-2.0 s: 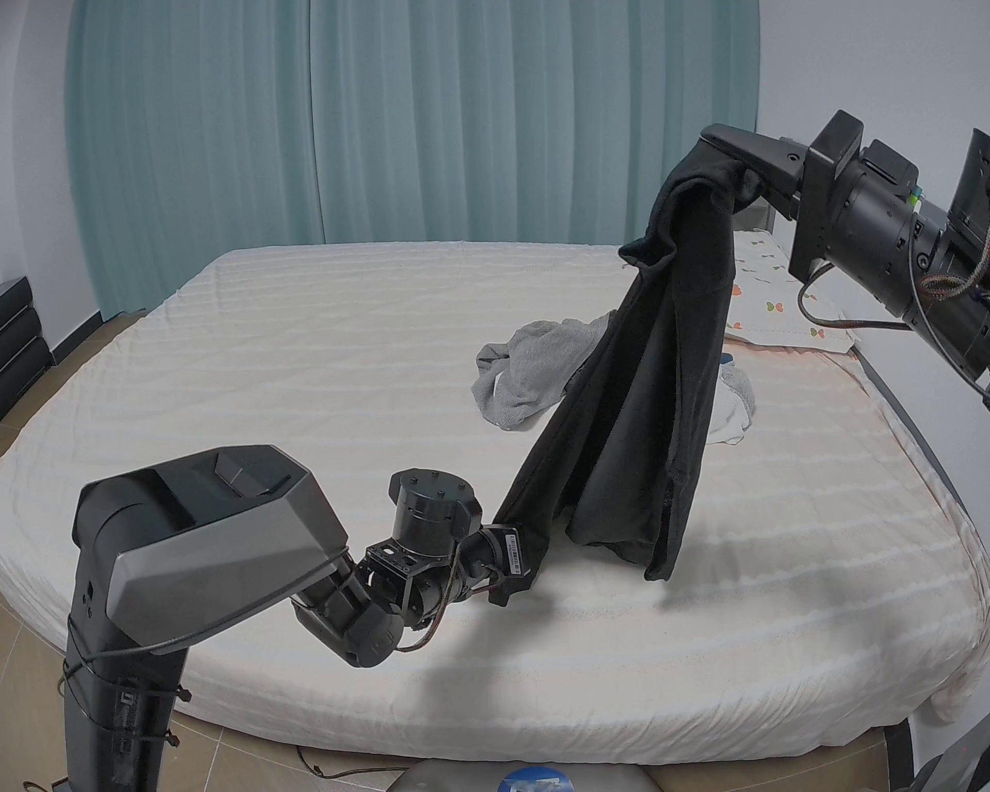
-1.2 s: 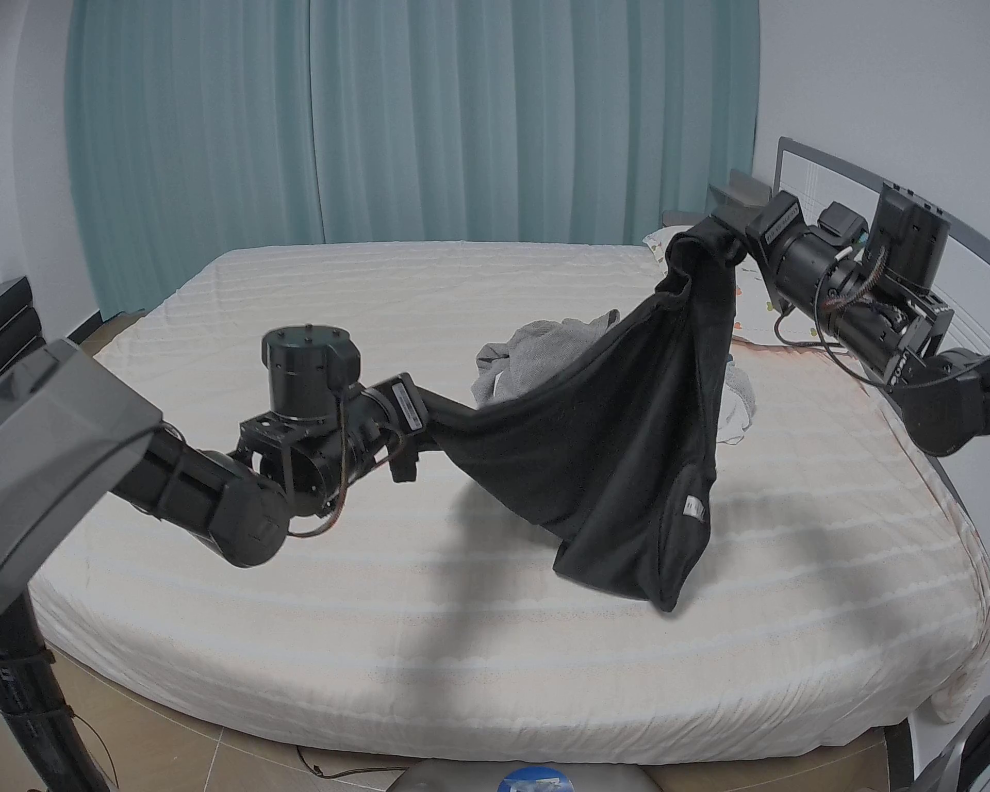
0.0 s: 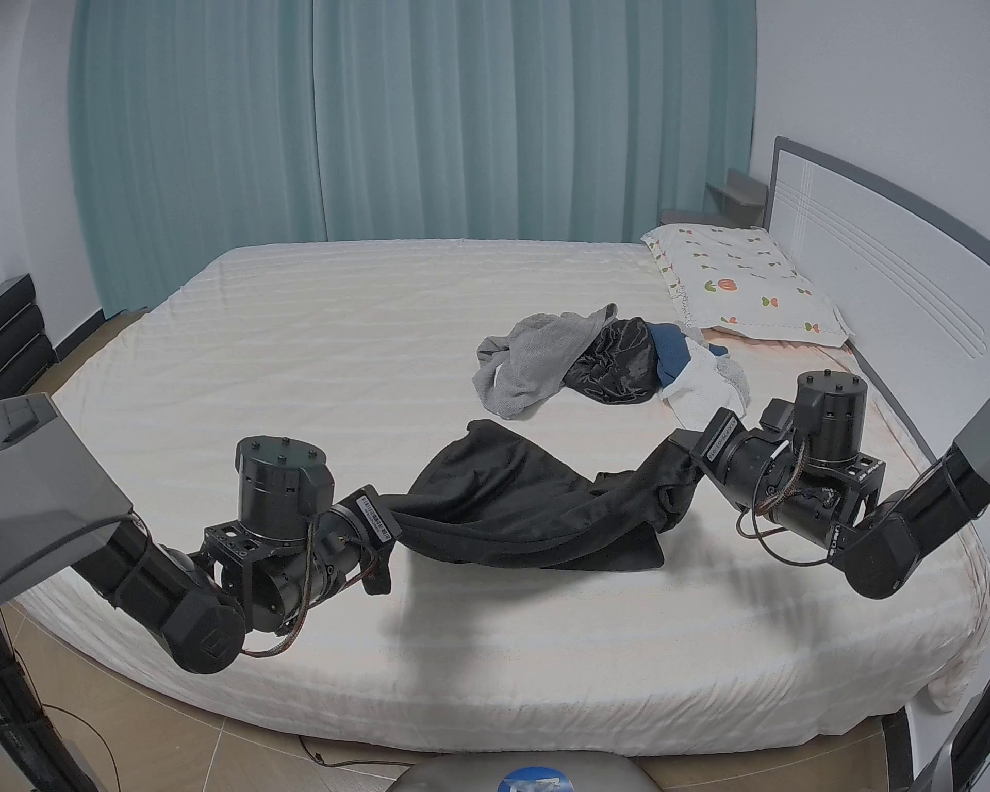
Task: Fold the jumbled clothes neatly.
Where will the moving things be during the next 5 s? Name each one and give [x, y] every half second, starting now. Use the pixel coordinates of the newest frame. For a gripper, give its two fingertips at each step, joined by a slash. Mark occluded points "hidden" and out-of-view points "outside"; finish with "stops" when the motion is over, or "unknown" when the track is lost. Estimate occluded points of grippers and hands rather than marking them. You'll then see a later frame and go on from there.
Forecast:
black T-shirt: [534, 504] [538, 504] [544, 506] [553, 508] [559, 511] [560, 516] [562, 523] [572, 498] [588, 387] [557, 416] [555, 485]
robot's left gripper: [374, 512]/[378, 510] [361, 507]/[365, 505] [340, 504]/[344, 501] [328, 503]/[332, 500] [323, 502]/[327, 499] [319, 503]/[323, 500] [324, 523]/[328, 520] [312, 501]/[316, 498] [280, 358]/[285, 353] [314, 290]/[319, 286] [360, 341]/[364, 338]
robot's right gripper: [675, 434]/[678, 438] [669, 437]/[671, 440] [668, 421]/[671, 424] [656, 403]/[660, 406] [649, 400]/[652, 403] [654, 396]/[657, 399] [685, 423]/[688, 426] [779, 379]/[781, 383] [895, 128]/[896, 134] [813, 130]/[815, 135] [729, 223]/[732, 227]

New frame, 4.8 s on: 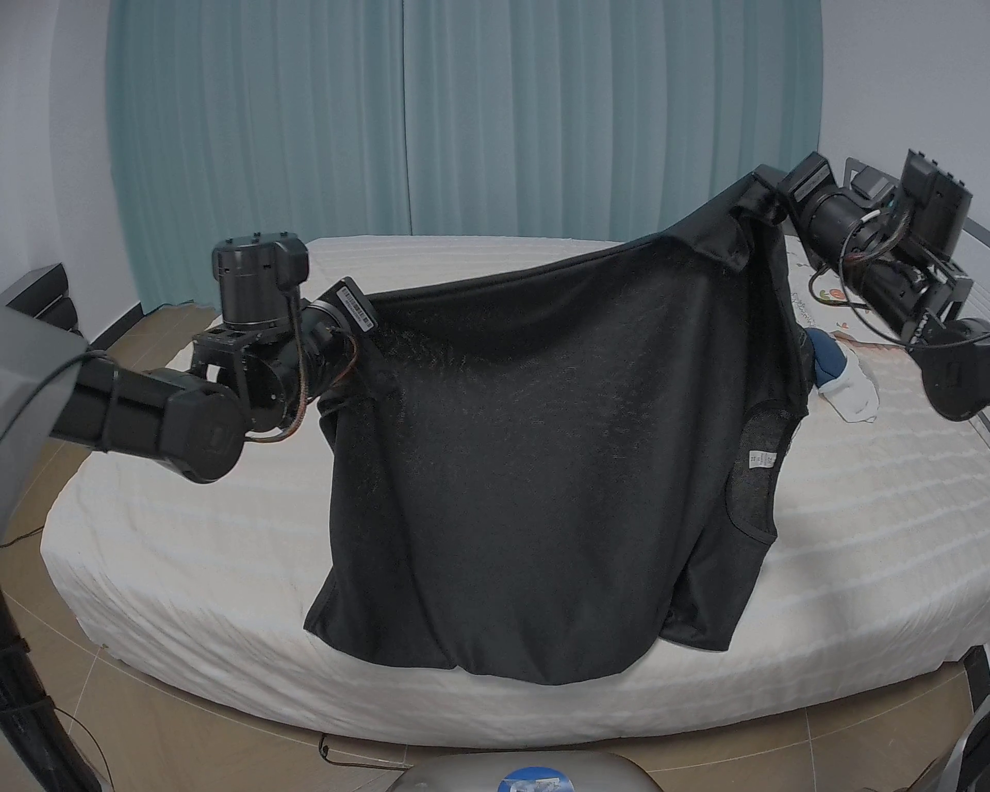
black T-shirt: [565, 450] [541, 537] [535, 579] [534, 582] [534, 586] [534, 588] [534, 592] [534, 592] [534, 592] [535, 585] [537, 577]
robot's left gripper: [348, 318]/[352, 315] [377, 393]/[381, 391] [368, 467]/[410, 442] [331, 507]/[382, 472] [321, 525]/[374, 490] [308, 531]/[359, 492] [316, 567]/[373, 536] [306, 538]/[352, 486] [308, 546]/[349, 490] stops
robot's right gripper: [760, 176]/[762, 180] [696, 306]/[698, 309] [660, 392]/[691, 423] [678, 404]/[711, 450] [683, 429]/[718, 475] [691, 425]/[725, 472] [654, 449]/[693, 496] [614, 473]/[658, 516] [594, 458]/[637, 500] [607, 356]/[640, 398] [629, 392]/[664, 431]

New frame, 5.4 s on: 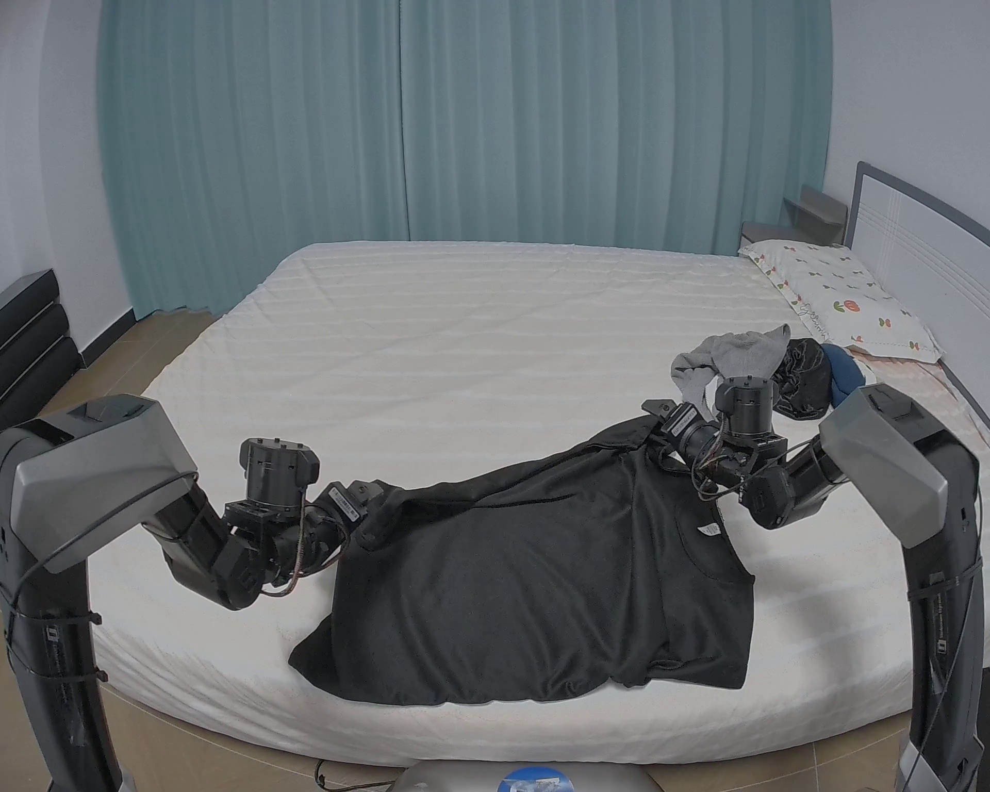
black T-shirt: [537, 577] [537, 575] [536, 573] [530, 567] [523, 562] [521, 562] [521, 558] [521, 547] [521, 538] stops
robot's left gripper: [332, 542]/[378, 495] [356, 538]/[412, 506] [357, 481]/[359, 479] [329, 440]/[331, 438] [317, 406]/[319, 403] [300, 461]/[337, 416] [283, 527]/[325, 481] [284, 599]/[334, 556] [291, 626]/[341, 584] [305, 611]/[309, 608] [295, 602]/[298, 599]
robot's right gripper: [649, 405]/[683, 450] [668, 402]/[699, 451] [677, 410]/[709, 458] [686, 439]/[718, 481] [684, 449]/[716, 490] [688, 455]/[721, 496] [709, 474]/[741, 518] [726, 507]/[757, 552] [720, 529]/[753, 572] [717, 553]/[755, 588] [716, 576]/[719, 578]

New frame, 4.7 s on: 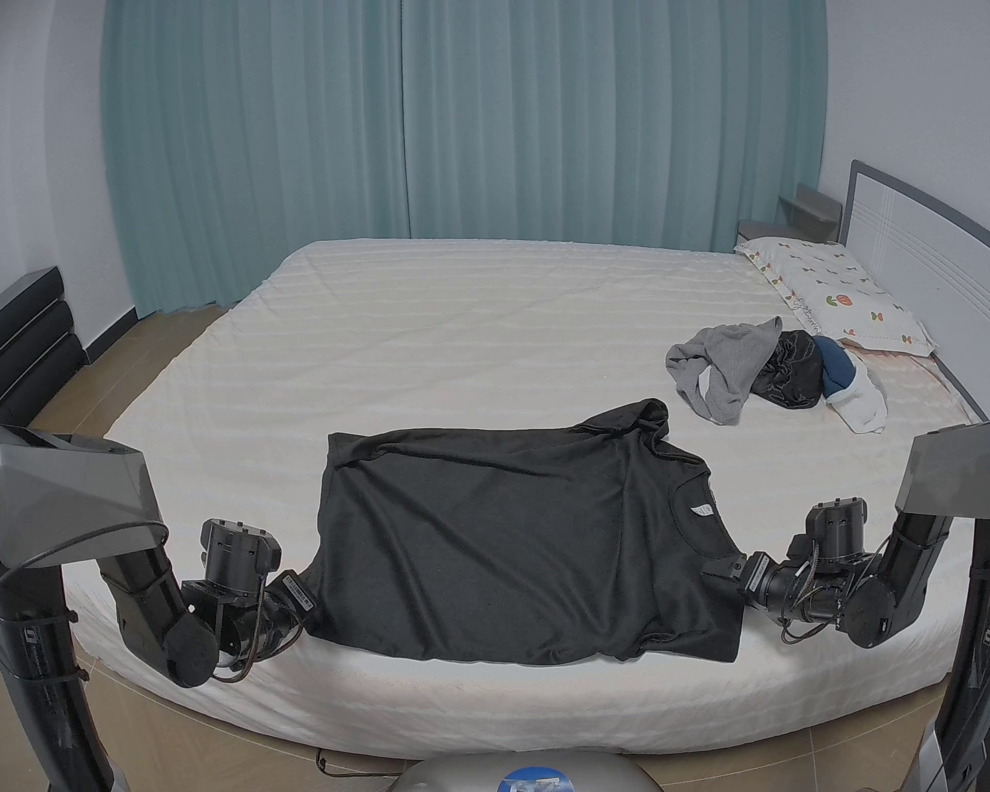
black T-shirt: [521, 538] [518, 534] [520, 519] [518, 510] [518, 509] [519, 510] [520, 511] [520, 522] [521, 548] [523, 568] [523, 569]
robot's left gripper: [299, 607]/[302, 605] [291, 597]/[294, 595] [284, 568]/[287, 565] [280, 561]/[283, 558] [282, 571]/[285, 568] [282, 577]/[285, 574] [282, 579]/[285, 576] [275, 598]/[278, 596] [257, 640]/[261, 639] [250, 666]/[254, 666] [217, 662]/[285, 656]
robot's right gripper: [707, 567]/[745, 597] [718, 550]/[720, 552] [709, 477]/[711, 479] [677, 454]/[689, 466] [681, 475]/[715, 512] [680, 527]/[715, 565] [681, 553]/[684, 556] [717, 571]/[719, 573] [759, 650]/[761, 651] [751, 696]/[767, 701] [736, 612]/[777, 636]

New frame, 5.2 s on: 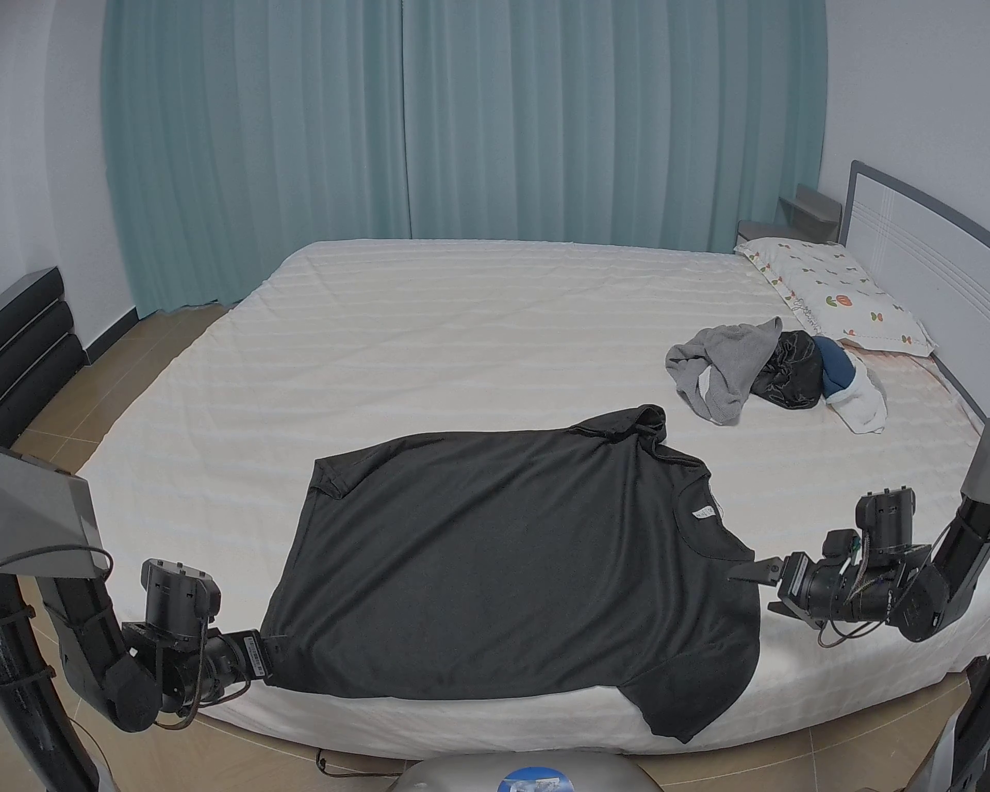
black T-shirt: [523, 569] [523, 569] [531, 568] [538, 579] [538, 596] [538, 614] stops
robot's left gripper: [217, 652]/[284, 643] [225, 611]/[286, 586] [228, 610]/[288, 583] [234, 598]/[289, 564] [251, 555]/[304, 518] [303, 523]/[353, 483] [333, 533]/[379, 493] [336, 477]/[339, 474] [328, 484]/[331, 479] [295, 559]/[346, 522] [303, 502]/[347, 458]
robot's right gripper: [732, 573]/[770, 604] [713, 538]/[746, 581] [710, 539]/[743, 582] [712, 537]/[744, 581] [712, 537]/[744, 582] [711, 541]/[743, 586] [709, 549]/[741, 592] stops

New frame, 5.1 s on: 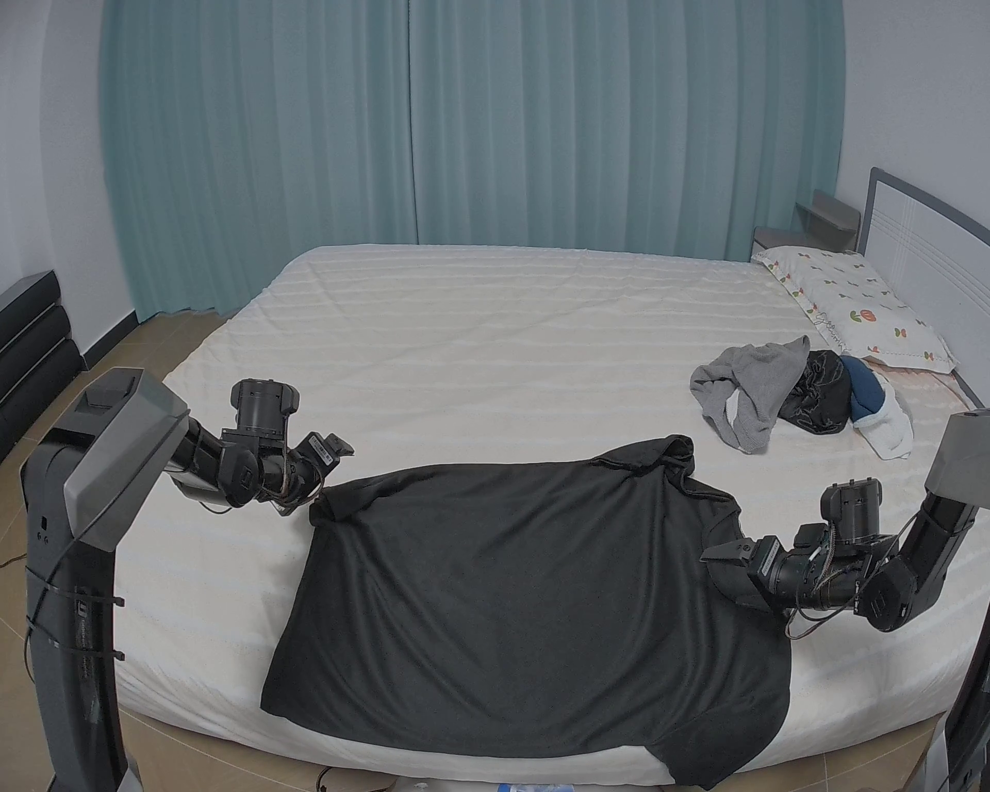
black T-shirt: [535, 613] [533, 612] [531, 611] [530, 605] [530, 599] [529, 592] [532, 596] [534, 599] [534, 599] [534, 594] [534, 569]
robot's left gripper: [307, 499]/[350, 455] [331, 487]/[334, 485] [306, 459]/[309, 456] [308, 450]/[311, 447] [311, 450]/[314, 448] [316, 434]/[318, 431] [323, 440]/[325, 437] [301, 478]/[340, 437] [282, 507]/[324, 463] [248, 585]/[294, 535] [241, 635]/[283, 582]
robot's right gripper: [704, 555]/[738, 598] [703, 556]/[736, 599] [695, 508]/[728, 551] [654, 437]/[691, 480] [651, 450]/[666, 459] [683, 415]/[686, 417] [691, 406]/[695, 409] [677, 397]/[714, 429] [702, 431]/[736, 470] [738, 501]/[766, 551] [750, 535]/[774, 587]

